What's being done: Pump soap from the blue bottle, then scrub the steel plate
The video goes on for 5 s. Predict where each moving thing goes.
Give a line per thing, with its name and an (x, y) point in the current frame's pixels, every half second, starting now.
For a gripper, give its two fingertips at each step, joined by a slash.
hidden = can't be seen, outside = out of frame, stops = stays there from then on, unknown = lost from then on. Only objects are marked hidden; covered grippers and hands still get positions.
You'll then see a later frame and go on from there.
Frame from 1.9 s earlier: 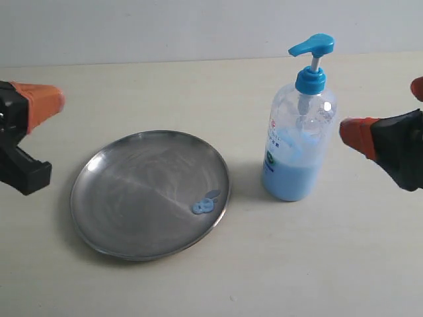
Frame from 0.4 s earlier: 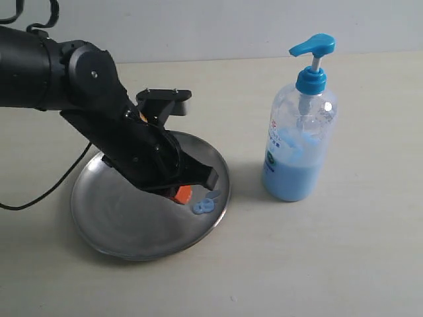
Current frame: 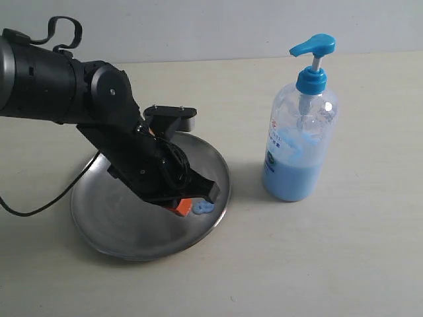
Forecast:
robot's left gripper: (191, 214)/(191, 214) (197, 212)/(198, 212) (203, 206)/(203, 206) (203, 212)/(203, 212) (219, 207)/(220, 207) (214, 195)/(215, 196) (208, 213)/(208, 213) (224, 191)/(225, 191) (207, 202)/(208, 202) (208, 210)/(209, 210) (215, 206)/(215, 207)

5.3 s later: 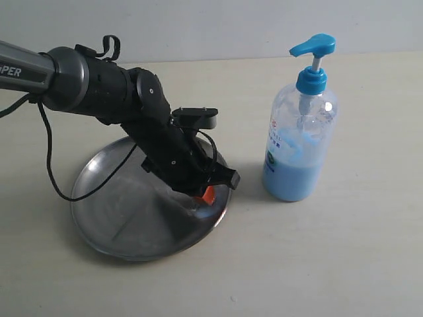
robot's left gripper: (216, 204)/(217, 204) (215, 193)/(216, 193) (196, 216)/(196, 216) (205, 219)/(206, 219) (215, 222)/(216, 222) (217, 206)/(217, 206) (209, 211)/(209, 211) (220, 196)/(221, 196) (218, 187)/(218, 187) (204, 202)/(204, 203) (222, 189)/(223, 189)

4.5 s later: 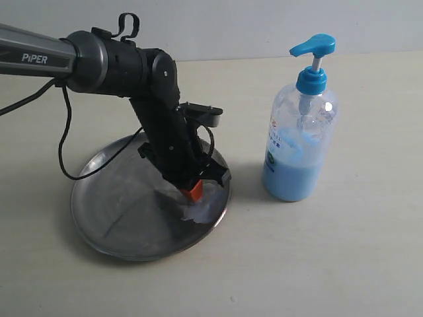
robot's left gripper: (204, 202)/(204, 203) (222, 189)/(223, 189) (199, 200)/(199, 200) (214, 215)/(214, 215) (206, 201)/(206, 201) (194, 175)/(194, 175) (182, 131)/(183, 131) (123, 99)/(124, 100) (68, 87)/(68, 88) outside outside

